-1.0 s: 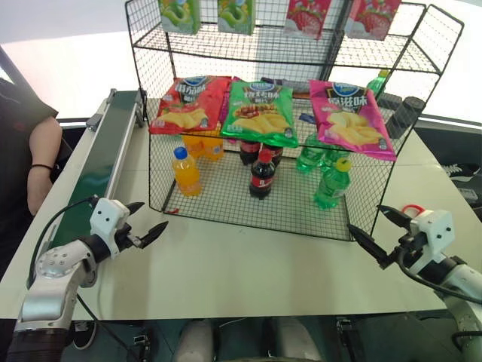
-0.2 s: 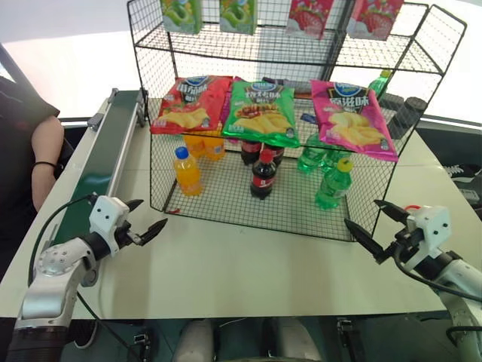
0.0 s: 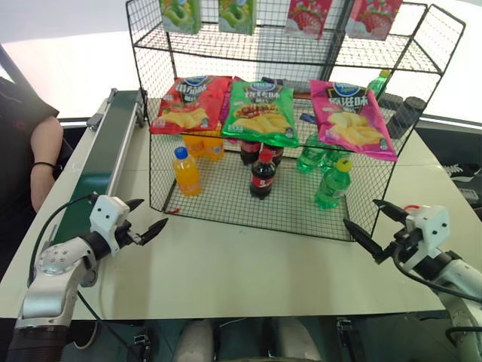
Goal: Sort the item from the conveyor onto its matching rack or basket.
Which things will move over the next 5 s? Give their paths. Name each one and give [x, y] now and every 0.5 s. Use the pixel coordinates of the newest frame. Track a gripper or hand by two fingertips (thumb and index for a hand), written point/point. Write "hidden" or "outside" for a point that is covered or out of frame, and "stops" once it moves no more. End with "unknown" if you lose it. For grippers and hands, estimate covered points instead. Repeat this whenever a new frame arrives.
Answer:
green soda bottle with yellow cap: [333, 185] [333, 185] [333, 185] [333, 185] [312, 179] [206, 149] [117, 82] [115, 78] [108, 87] [100, 103] [90, 124]
left gripper: [145, 199]/[168, 218] [146, 199]/[170, 218] [148, 200]/[172, 218] [150, 198]/[174, 216] [153, 196]/[177, 215] [155, 195]/[178, 213] [152, 194]/[177, 212] [148, 194]/[174, 210] [148, 192]/[174, 208] [97, 195]/[130, 200] [47, 194]/[86, 186]
right gripper: [343, 219]/[373, 200] [337, 216]/[367, 198] [337, 216]/[365, 198] [336, 217]/[365, 198] [336, 217]/[364, 197] [335, 214]/[364, 195] [330, 212]/[358, 192] [323, 209]/[350, 188] [317, 209]/[344, 189] [288, 216]/[310, 192] [243, 232]/[261, 201]
human hand on the left: [50, 205]/[41, 219] outside [230, 172]/[250, 164] [300, 169]/[316, 165] [315, 157]/[330, 151] [185, 112]/[214, 89] [87, 30]/[116, 30] [95, 49]/[114, 48] [47, 39]/[62, 21] [39, 211]/[29, 224] [53, 202]/[45, 216]

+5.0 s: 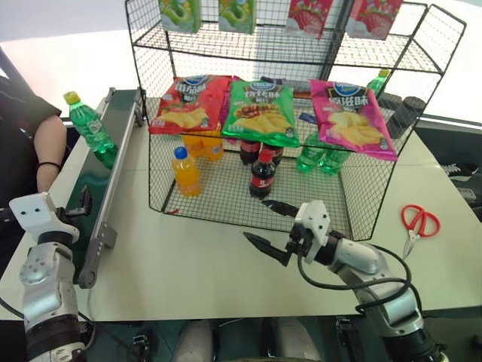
green soda bottle with yellow cap: [90, 124] [78, 148] [63, 177] [89, 181] [125, 178] [223, 196] [240, 201] [248, 203] [256, 204] [309, 194] [332, 188]
left gripper: [47, 194]/[86, 186] [50, 194]/[89, 185] [53, 193]/[91, 184] [80, 189]/[118, 184] [113, 183]/[152, 186] [213, 194]/[242, 210] [230, 197]/[258, 218] [239, 195]/[264, 223] [249, 192]/[270, 228] [238, 187]/[256, 218] [246, 189]/[264, 219]
right gripper: [243, 232]/[261, 201] [239, 236]/[256, 205] [238, 238]/[255, 206] [239, 235]/[256, 203] [241, 232]/[258, 199] [238, 221]/[255, 189] [238, 221]/[255, 190] [238, 216]/[258, 190] [239, 212]/[261, 191] [292, 192]/[325, 185] [319, 179]/[351, 179]

